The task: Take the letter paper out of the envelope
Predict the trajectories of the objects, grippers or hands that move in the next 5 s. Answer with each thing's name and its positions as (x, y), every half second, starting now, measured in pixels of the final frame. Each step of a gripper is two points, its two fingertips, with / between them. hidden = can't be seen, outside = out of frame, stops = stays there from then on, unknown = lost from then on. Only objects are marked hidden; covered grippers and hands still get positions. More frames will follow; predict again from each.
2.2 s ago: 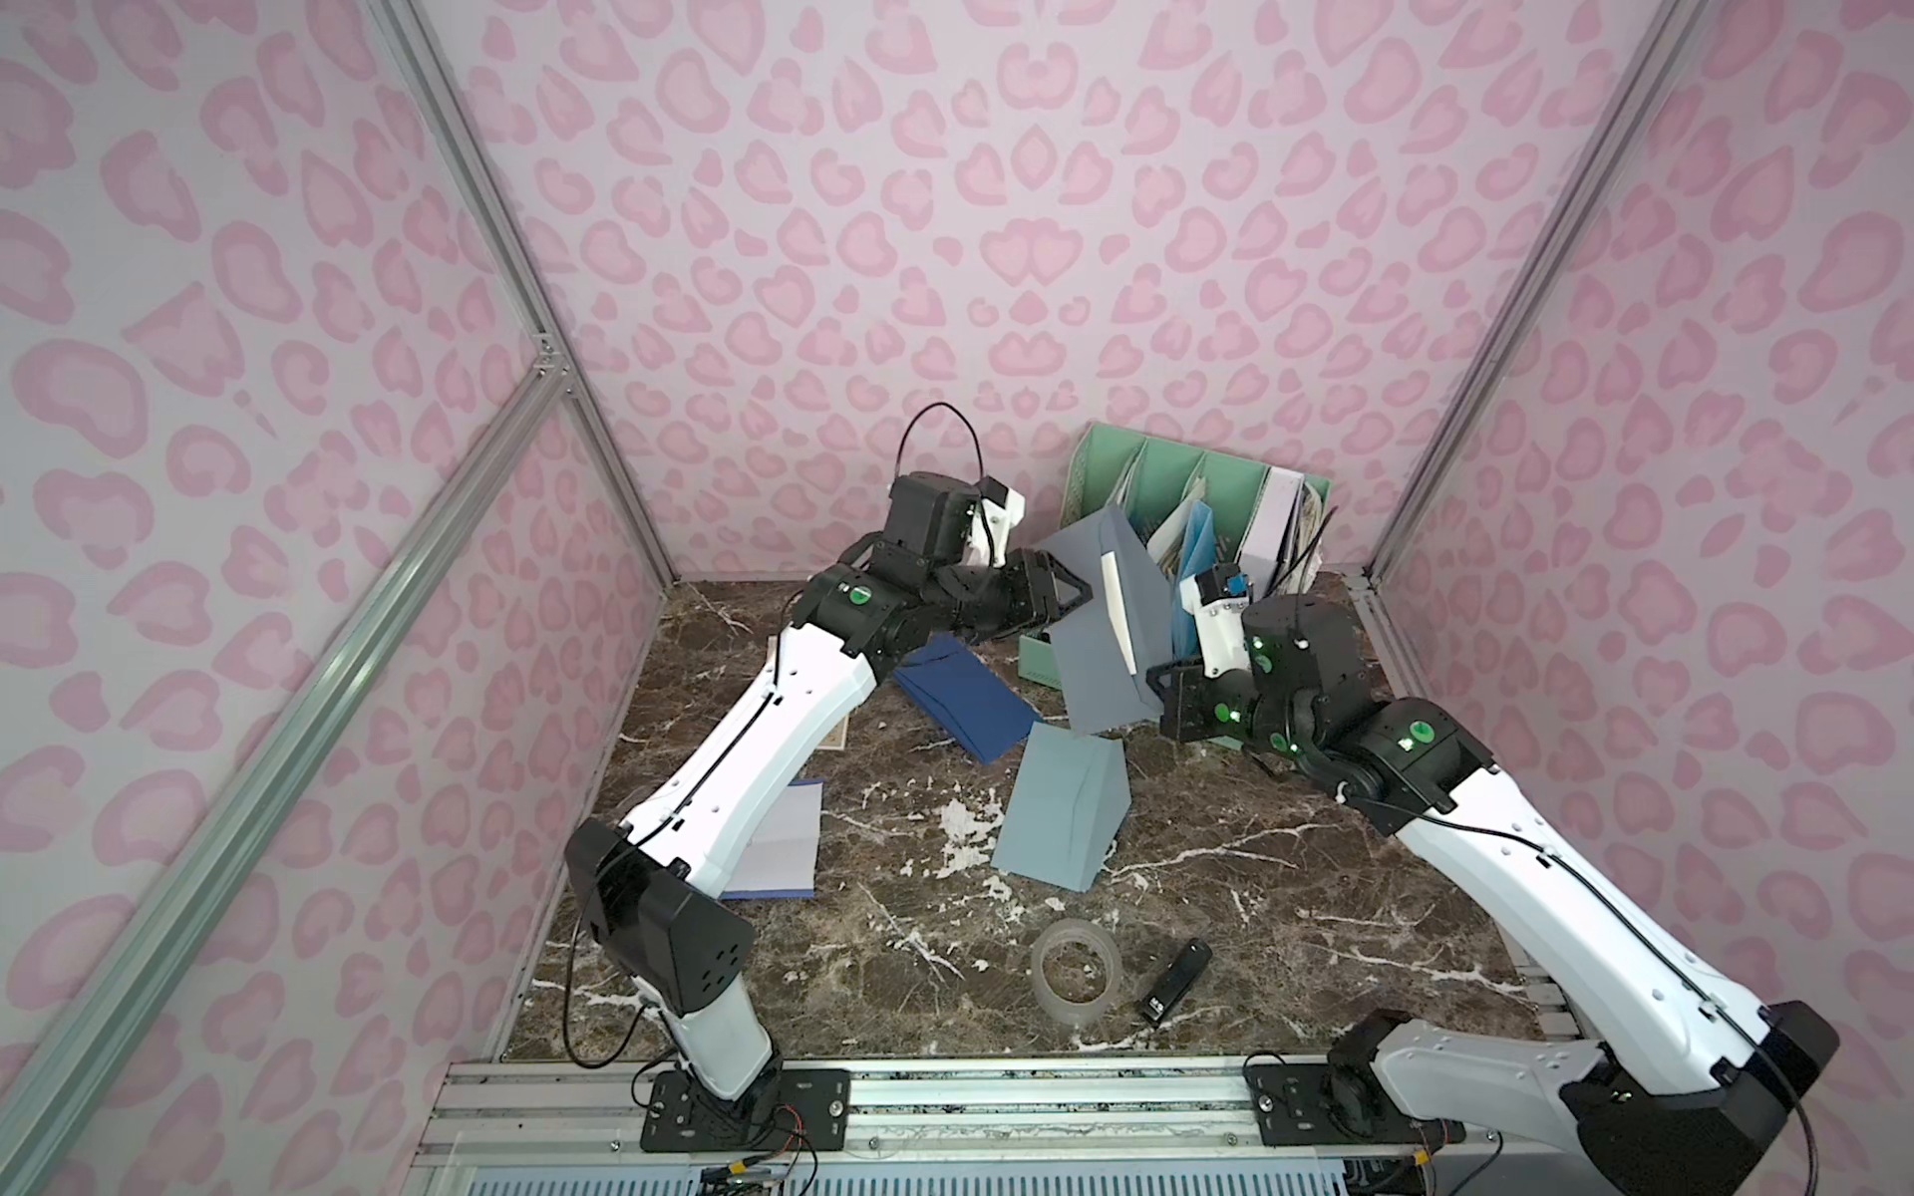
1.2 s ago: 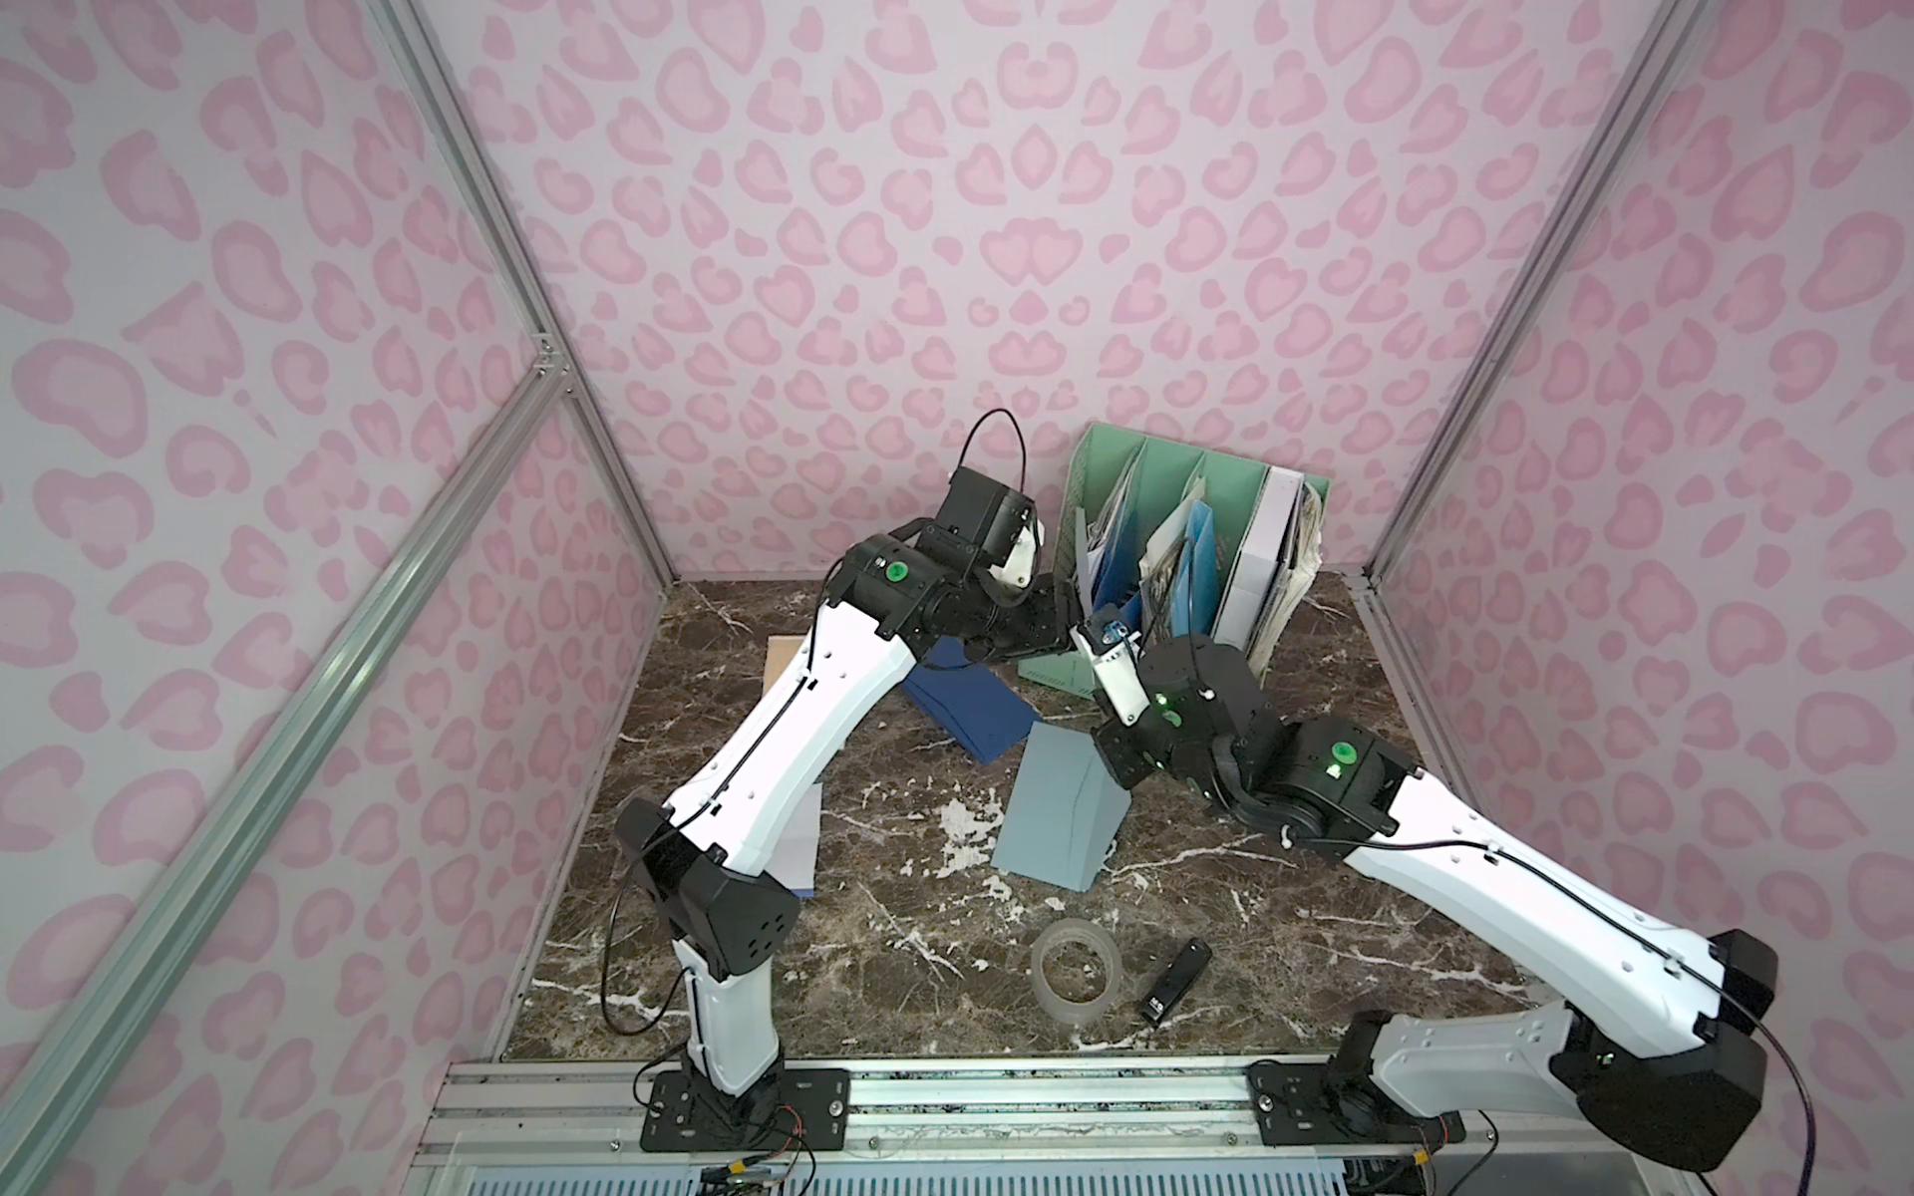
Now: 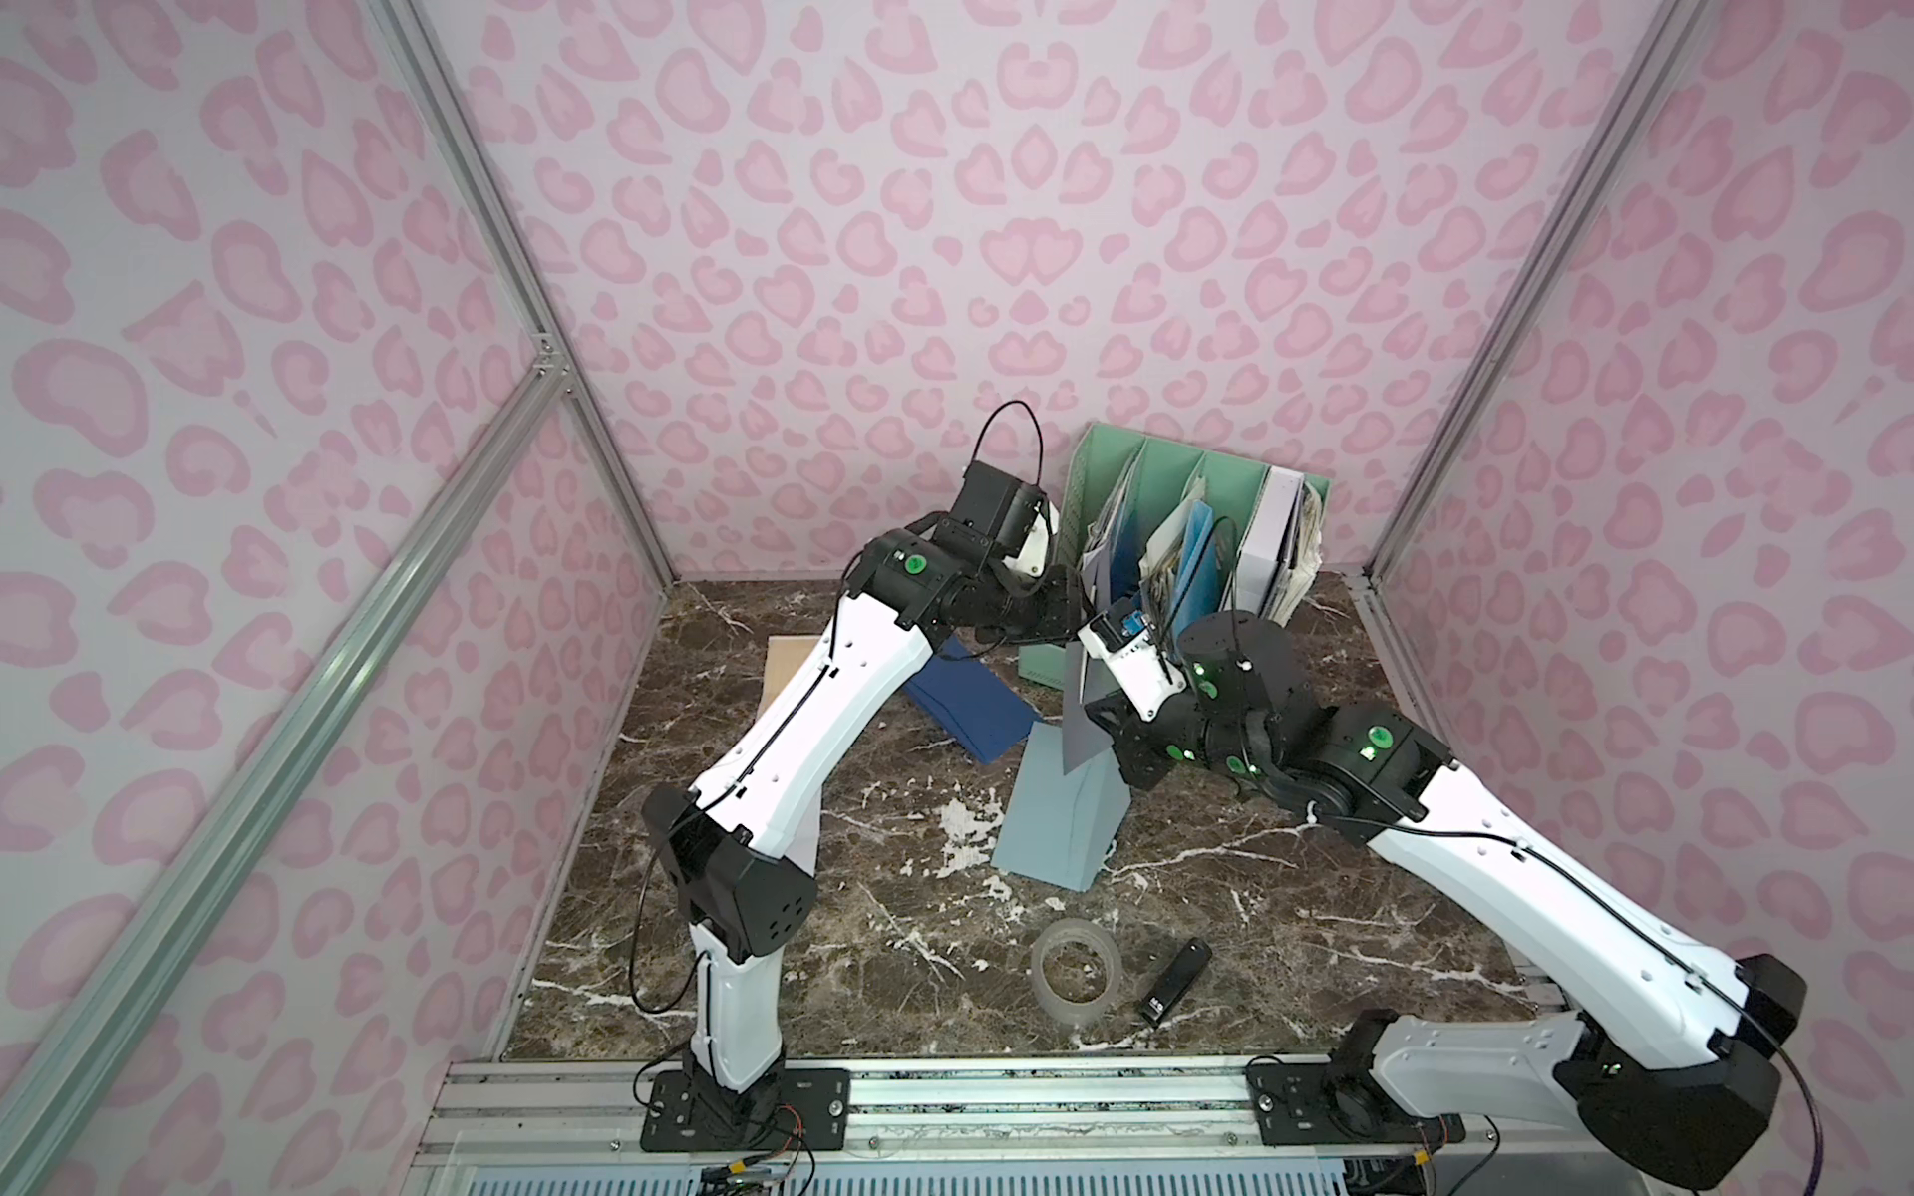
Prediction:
grey envelope: (1088, 700) (1087, 703) (1084, 706) (1085, 711) (1133, 718) (1216, 772) (1225, 810) (1214, 831) stops
cream letter paper: hidden (1077, 685) (1075, 687) (1071, 692) (1067, 678) (1033, 674) (1024, 677) (1032, 664) (1066, 593) (1087, 548) (1088, 546)
robot's left gripper: (1057, 623)/(1096, 619) (1057, 630)/(1077, 628) (1065, 633)/(1066, 633) (1055, 647)/(1057, 647) (1057, 650)/(1058, 649) (1019, 656)/(1020, 656) (1005, 662)/(1006, 661) (1012, 659)/(1014, 658) (1039, 602)/(1039, 601) (1060, 532)/(1061, 532) (1064, 536)/(1064, 535)
robot's right gripper: (1087, 711)/(1089, 709) (1088, 709)/(1089, 708) (1084, 714)/(1086, 712) (1097, 722)/(1099, 721) (1148, 732)/(1150, 732) (1254, 811)/(1255, 812) (1252, 856)/(1253, 857) (1256, 818)/(1290, 844) (1191, 689)/(1209, 702) (1163, 578)/(1158, 602) (1152, 569)/(1145, 596)

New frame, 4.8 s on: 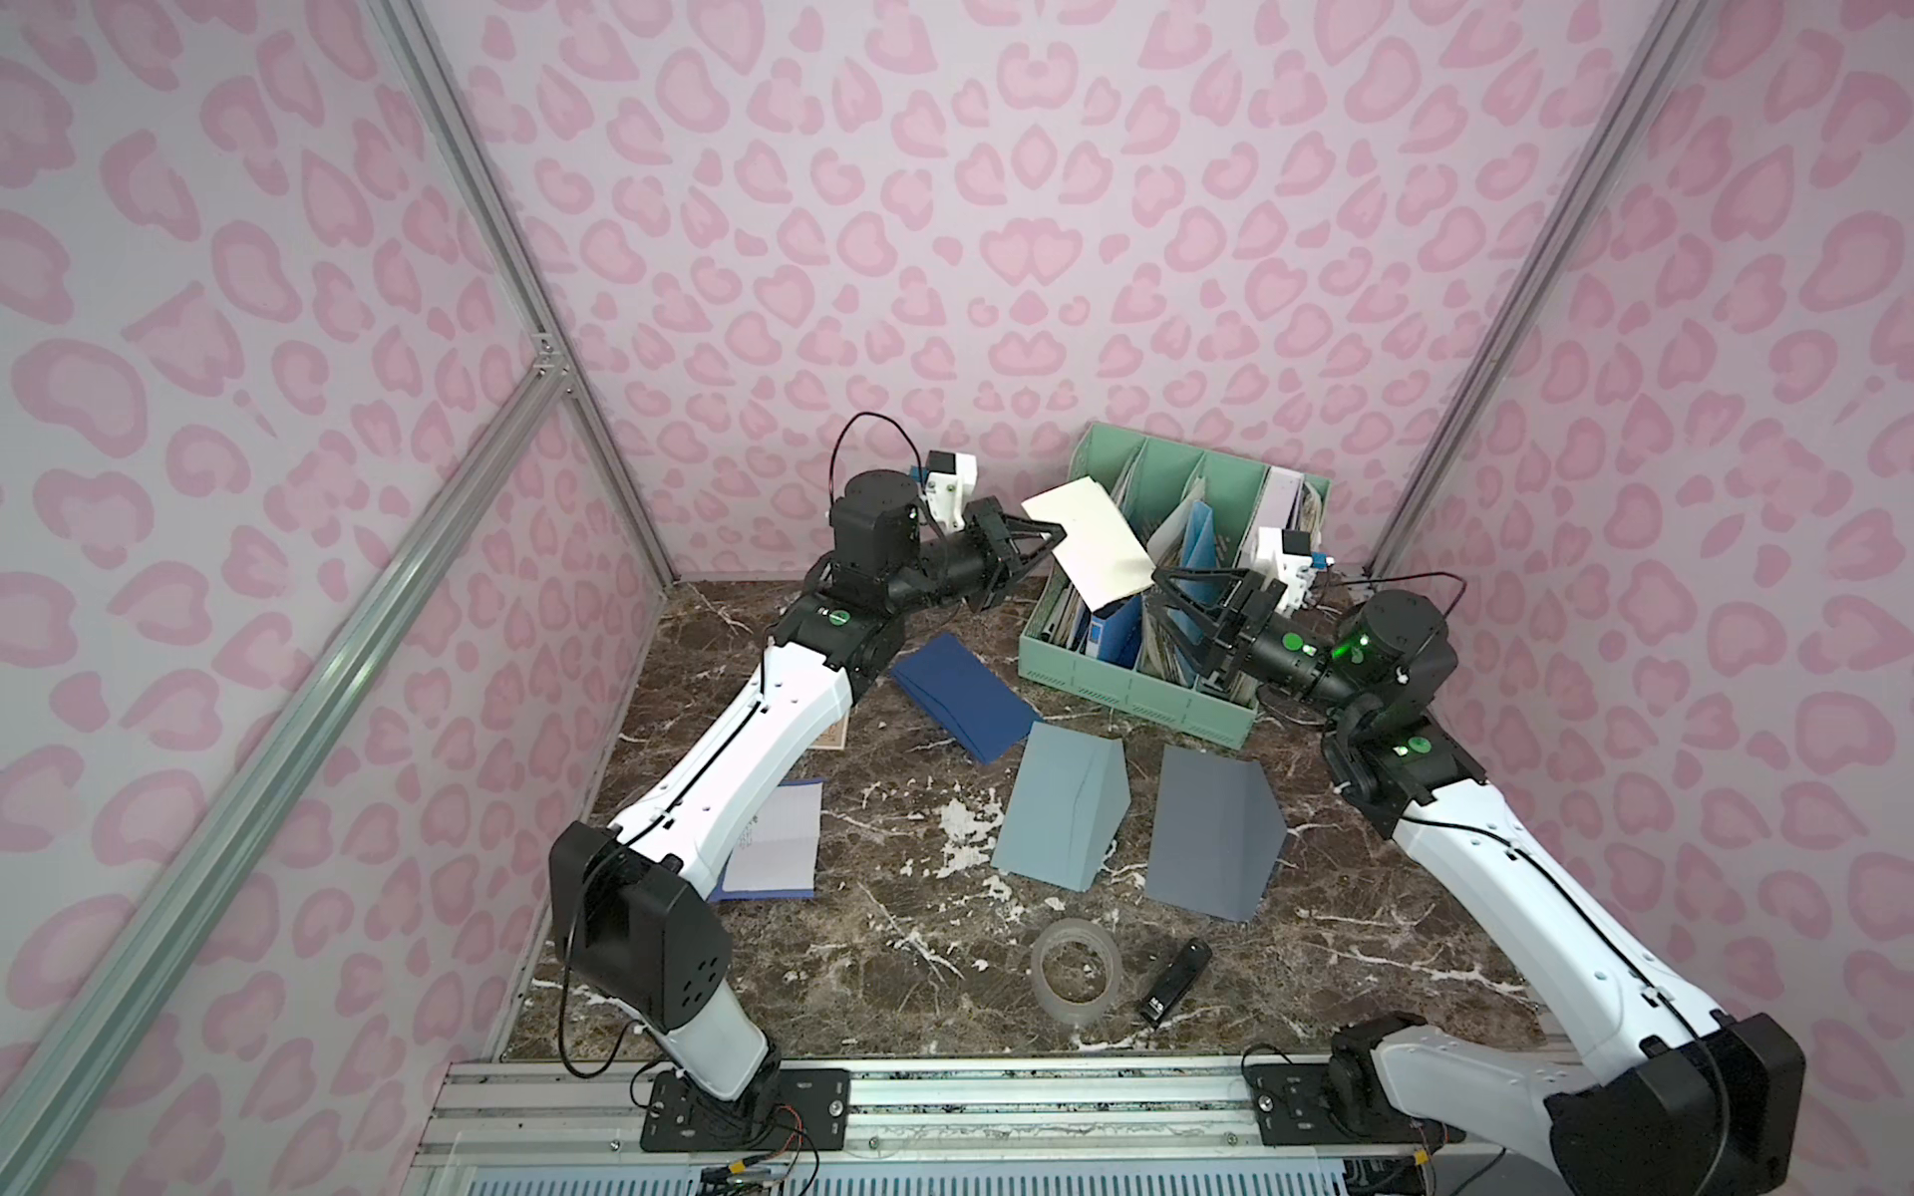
cream letter paper: (1088, 544) (1089, 548) (1094, 551) (1110, 557) (1131, 558) (1125, 590) (1106, 659) (1103, 653) (1093, 664) (1051, 703) (981, 767)
robot's left gripper: (1063, 533)/(1064, 532) (1065, 536)/(1066, 535) (1068, 538)/(1069, 537) (1082, 550)/(1082, 549) (1102, 560)/(1102, 559) (1045, 578)/(1068, 537) (995, 640)/(1024, 567) (1035, 683)/(1063, 623) (1072, 660)/(1079, 647) (1078, 632)/(1078, 631) (1000, 659)/(1001, 657)
robot's right gripper: (1156, 572)/(1149, 597) (1148, 574)/(1142, 600) (1148, 572)/(1141, 598) (1155, 571)/(1146, 595) (1144, 568)/(1142, 585) (1140, 554)/(1141, 555) (1115, 689)/(1117, 687) (1090, 694)/(1091, 692) (1089, 697)/(1090, 695) (1077, 719)/(1086, 703) (1065, 785)/(1106, 719)

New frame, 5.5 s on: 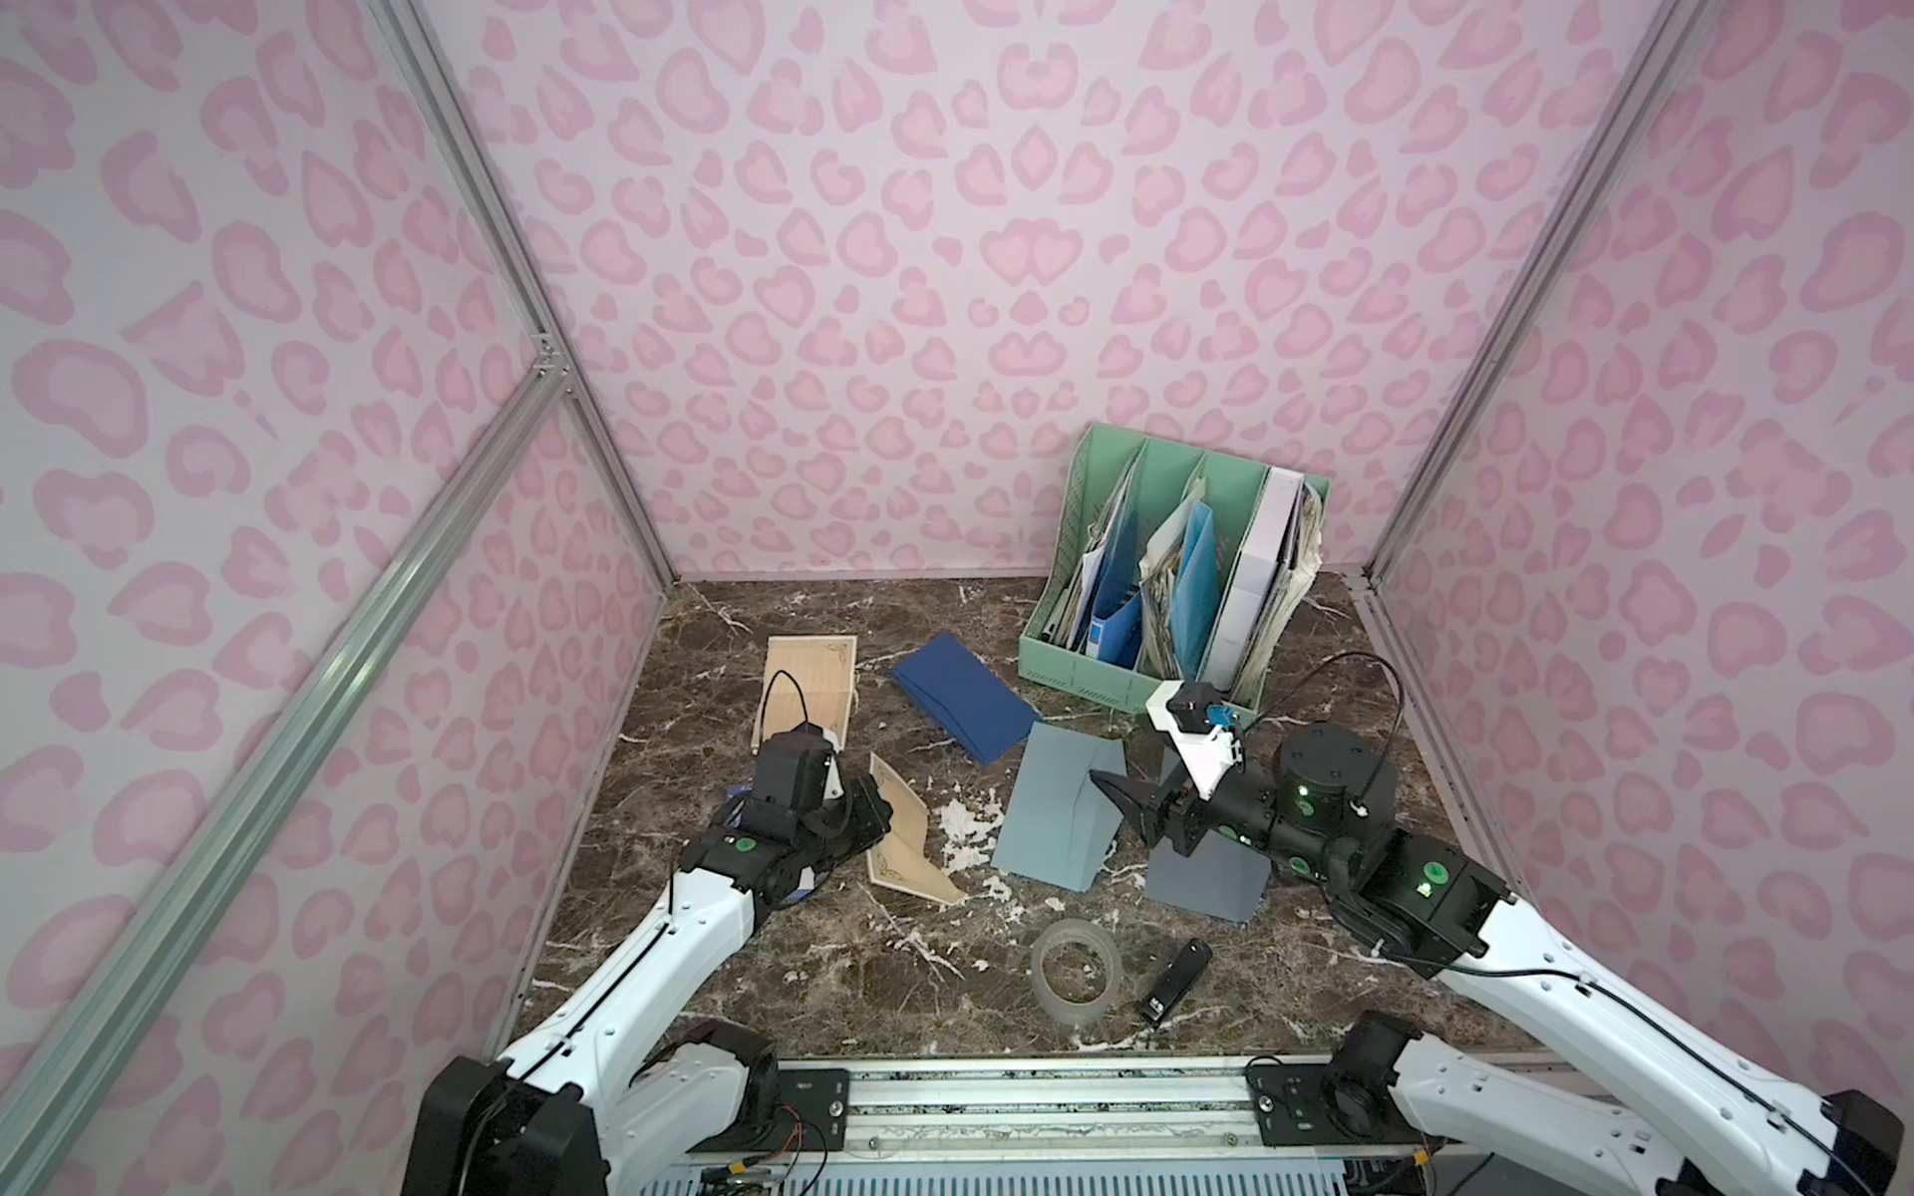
cream letter paper: (906, 834) (924, 795) (930, 798) (930, 804) (918, 818) (918, 824) (926, 841) (937, 860) (933, 854) (937, 840) (939, 835)
robot's left gripper: (890, 810)/(891, 809) (911, 775)/(912, 775) (916, 782)/(917, 781) (902, 806)/(916, 799) (863, 837)/(906, 815) (890, 860)/(915, 851) (890, 893)/(916, 887) (889, 886)/(915, 879) (905, 849)/(930, 842) (913, 827)/(936, 819) (899, 805)/(922, 797)
robot's right gripper: (1092, 773)/(1135, 721) (1072, 784)/(1110, 741) (1065, 778)/(1103, 737) (1063, 778)/(1102, 737) (1073, 774)/(1113, 735) (1072, 783)/(1111, 749) (994, 783)/(1009, 771) (956, 857)/(967, 851) (967, 874)/(975, 870) (971, 869)/(979, 866) (958, 848)/(968, 841)

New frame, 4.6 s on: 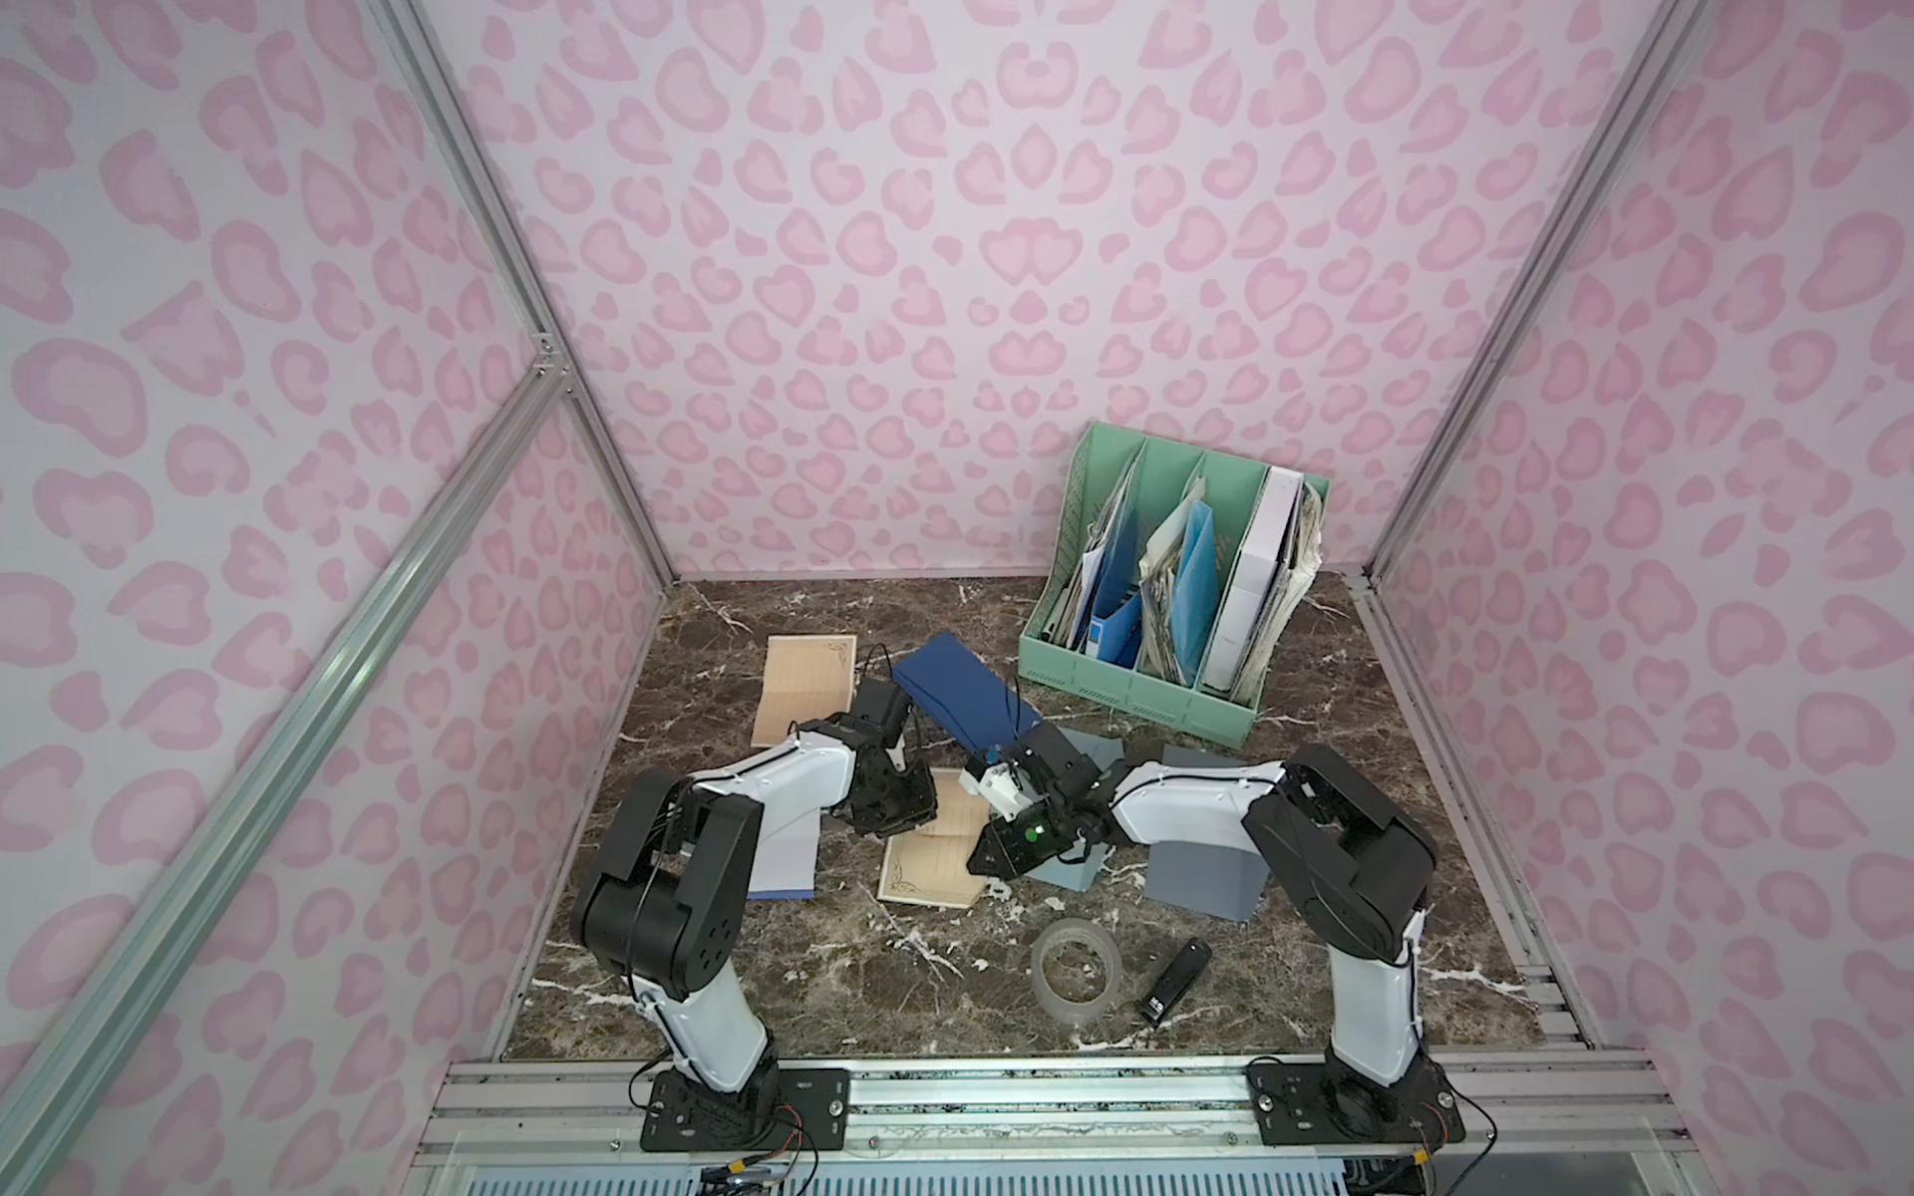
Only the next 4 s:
robot's left gripper: (914, 827)/(935, 818) (898, 795)/(922, 787) (884, 766)/(921, 753) (755, 733)/(833, 695) (652, 794)/(731, 762) (684, 772)/(758, 749) (711, 769)/(784, 750) (719, 753)/(792, 737) (723, 751)/(795, 736)
robot's right gripper: (972, 868)/(980, 864) (948, 841)/(957, 833) (1005, 793)/(1022, 781) (1247, 640)/(1328, 657) (1306, 739)/(1389, 758) (1282, 734)/(1361, 744) (1280, 751)/(1357, 759) (1290, 718)/(1369, 729) (1289, 723)/(1369, 734)

